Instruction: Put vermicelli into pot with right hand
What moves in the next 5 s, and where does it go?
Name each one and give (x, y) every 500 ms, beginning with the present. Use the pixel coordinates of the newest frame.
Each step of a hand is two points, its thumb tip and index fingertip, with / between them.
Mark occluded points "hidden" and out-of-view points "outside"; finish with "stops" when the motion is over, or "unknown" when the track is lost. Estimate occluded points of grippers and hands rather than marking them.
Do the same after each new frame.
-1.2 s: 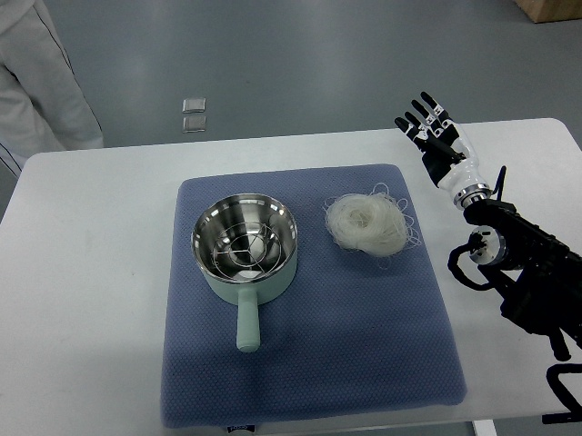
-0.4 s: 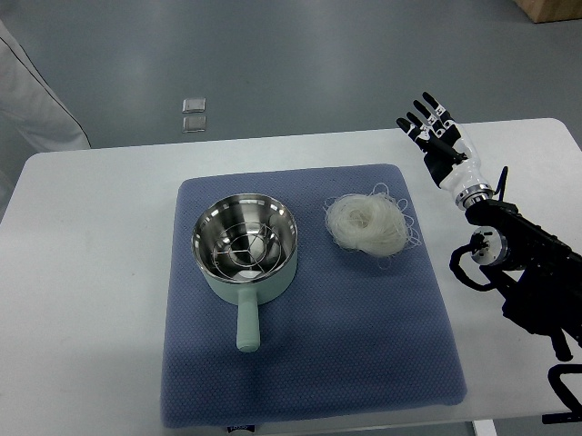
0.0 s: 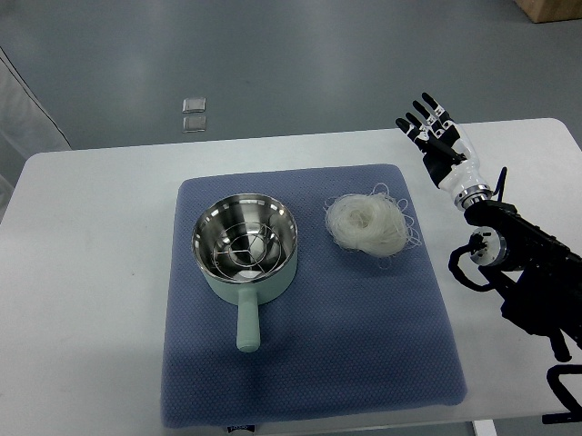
white vermicelli bundle: (368, 224) (368, 224) (368, 224) (368, 224) (369, 225) (369, 225) (369, 227) (369, 230) (362, 204) (349, 154) (322, 125)
white and black robot hand: (398, 121)/(424, 94) (400, 119)/(426, 91) (385, 127)/(399, 78) (374, 175)/(347, 116) (384, 216)/(328, 170) (398, 233)/(339, 200) (399, 241)/(345, 217) (390, 242)/(347, 223) (377, 212)/(343, 195) (360, 156)/(332, 137) (333, 122)/(307, 101)

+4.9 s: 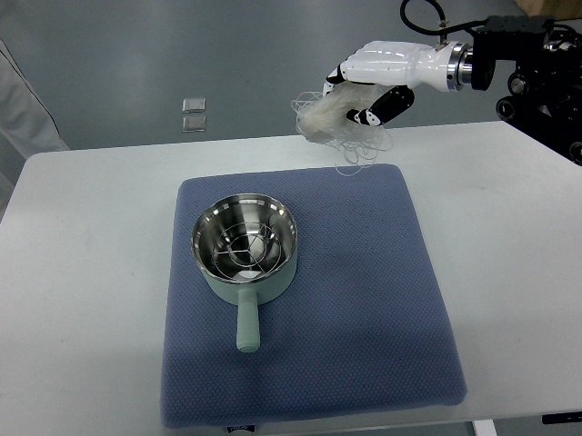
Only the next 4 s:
white vermicelli bundle: (339, 117) (286, 148) (268, 182) (251, 216) (243, 236) (246, 242) stops
white and black robot hand: (348, 114)/(325, 94) (299, 147)/(270, 126) (282, 182)/(252, 164) (266, 218)/(234, 202) (265, 204)/(238, 175) (280, 142)/(262, 85) (318, 101)/(313, 39) (382, 105)/(394, 79) (387, 103)/(400, 84)

